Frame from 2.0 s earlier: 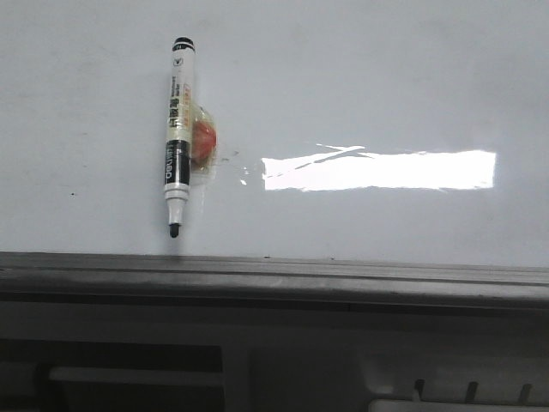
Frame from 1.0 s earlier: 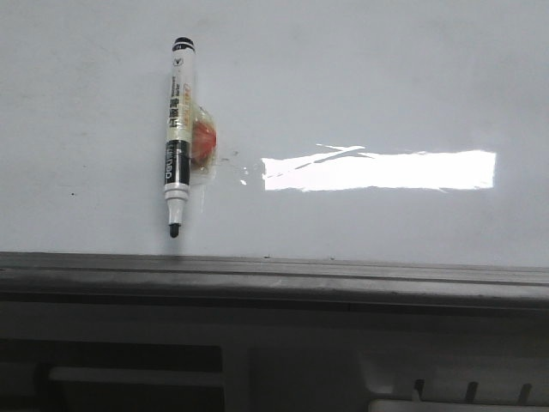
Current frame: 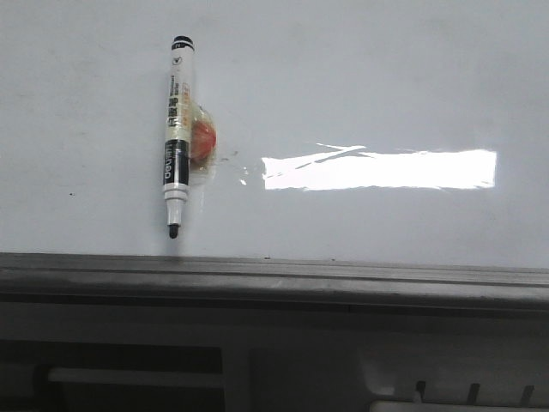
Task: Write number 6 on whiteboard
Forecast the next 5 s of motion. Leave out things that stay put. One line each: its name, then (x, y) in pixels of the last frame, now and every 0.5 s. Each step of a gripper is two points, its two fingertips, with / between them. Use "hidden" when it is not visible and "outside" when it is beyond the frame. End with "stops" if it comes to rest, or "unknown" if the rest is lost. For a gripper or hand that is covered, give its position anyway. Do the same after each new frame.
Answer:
black and white marker with taped red magnet: (181, 136) (181, 136) (181, 136) (184, 136) (177, 153) (234, 191) (249, 195) (249, 194) (246, 195) (348, 120) (451, 46)
left gripper: outside outside (172, 158)/(107, 182) (193, 161)/(133, 178) (178, 210)/(154, 201) (174, 279)/(173, 233) (185, 281)/(186, 230) (189, 279)/(181, 227) (189, 279)/(187, 227) outside outside
right gripper: outside outside outside outside outside outside (451, 96)/(421, 75) (178, 199)/(229, 175) (208, 170)/(244, 167) outside outside

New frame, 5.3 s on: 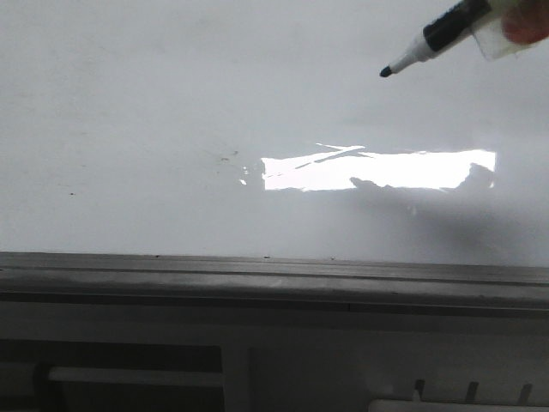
black and white marker with taped red magnet: (512, 1) (484, 23) (504, 107) (519, 116) (490, 95) (466, 90) (418, 122) (337, 191) (326, 183) (308, 156) (265, 132)
left gripper: outside outside outside outside outside outside (130, 203)/(124, 132) (288, 317)/(265, 202) (292, 320)/(256, 204) (293, 262)/(253, 203) (276, 197)/(240, 198)
right gripper: outside (465, 5)/(482, 0) (488, 79)/(499, 66) (500, 83)/(511, 72) (469, 61)/(484, 55) (442, 51)/(461, 44) (379, 77)/(413, 67) (270, 152)/(323, 136) (257, 140)/(313, 128) (256, 139)/(313, 127) outside

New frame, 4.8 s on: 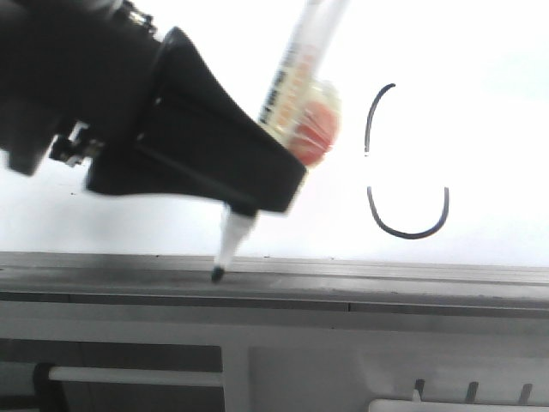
black and white marker with taped red magnet: (285, 114) (235, 160) (233, 133) (232, 117) (243, 121) (244, 129) stops
left gripper: (292, 191)/(254, 193) (252, 207)/(219, 206) (253, 173)/(222, 176) (254, 156)/(222, 161) (279, 150)/(225, 162) (317, 136)/(216, 160) outside outside outside outside outside

